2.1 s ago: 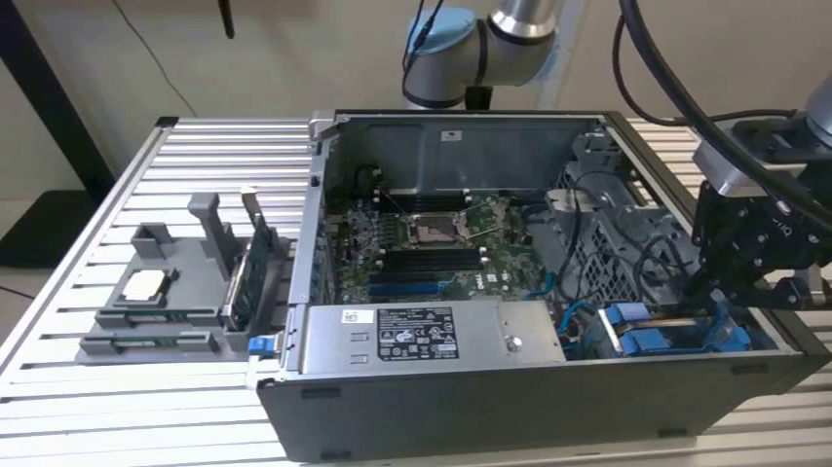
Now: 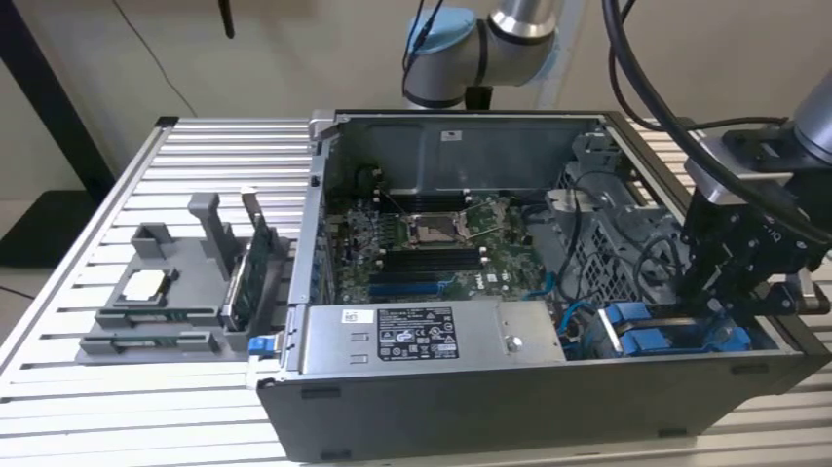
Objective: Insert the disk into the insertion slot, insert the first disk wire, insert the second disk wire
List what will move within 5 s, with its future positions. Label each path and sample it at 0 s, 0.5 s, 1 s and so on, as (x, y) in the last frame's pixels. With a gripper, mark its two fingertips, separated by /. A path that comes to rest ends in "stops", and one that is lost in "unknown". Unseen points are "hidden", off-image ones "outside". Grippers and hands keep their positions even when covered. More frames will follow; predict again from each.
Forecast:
gripper: (685, 293)/(695, 309) (685, 290)/(697, 311) (689, 285)/(701, 306) (694, 279)/(706, 299) (698, 273)/(711, 294) (701, 268)/(715, 289) (703, 266)/(717, 287) (707, 266)/(721, 287) (712, 266)/(727, 287) (717, 266)/(731, 287) (721, 265)/(736, 286)

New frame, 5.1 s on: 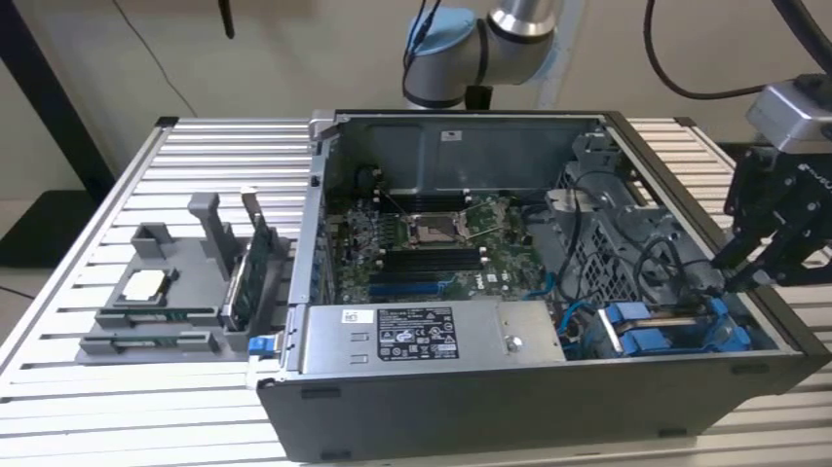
gripper: (722, 265)/(736, 286) (725, 265)/(740, 286) (728, 265)/(743, 286) (731, 268)/(746, 290) (734, 275)/(742, 286) (735, 277)/(740, 283) (735, 277)/(740, 284) (733, 273)/(742, 288) stops

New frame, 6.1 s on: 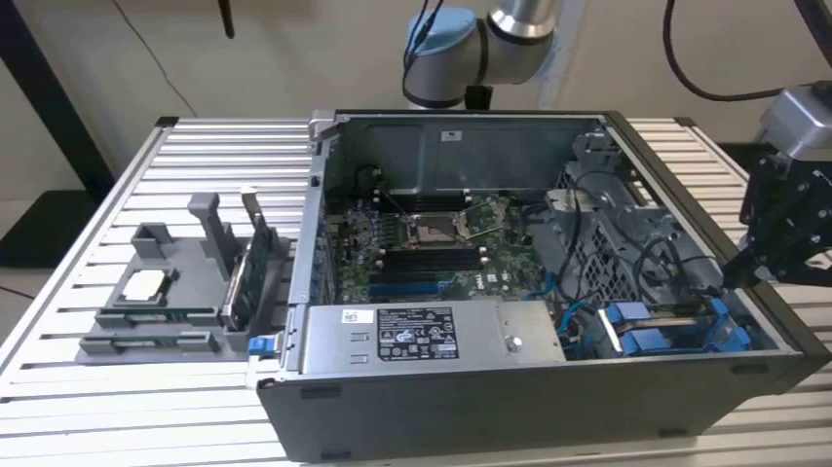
gripper: (734, 274)/(738, 280) (734, 266)/(738, 272) (729, 257)/(732, 263) (719, 250)/(723, 256) (708, 245)/(711, 251) (692, 242)/(695, 247) (676, 242)/(679, 248) (666, 242)/(669, 248) stops

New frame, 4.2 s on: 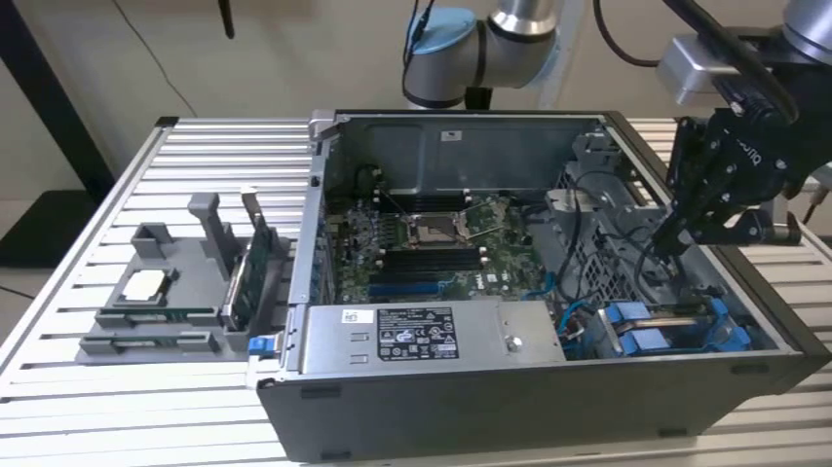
gripper: (664, 243)/(667, 249) (664, 244)/(667, 250) (665, 246)/(668, 252) (666, 249)/(669, 255) (667, 252)/(670, 258) (667, 255)/(670, 261) (667, 260)/(669, 266) (665, 265)/(668, 271) stops

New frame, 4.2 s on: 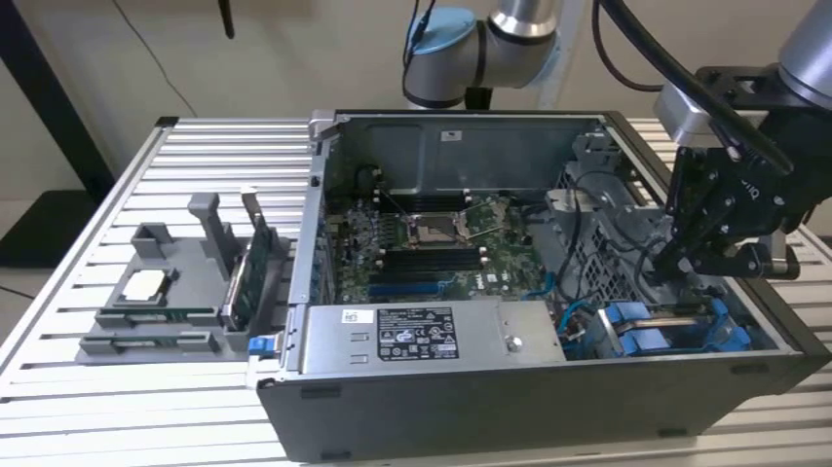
gripper: (665, 268)/(667, 274) (665, 268)/(667, 274) (665, 268)/(667, 274) (665, 272)/(668, 278) (666, 276)/(669, 282) (666, 281)/(669, 287) (666, 283)/(669, 289) (666, 283)/(669, 289) (665, 285)/(668, 291) (666, 289)/(669, 295) (675, 292)/(678, 298)

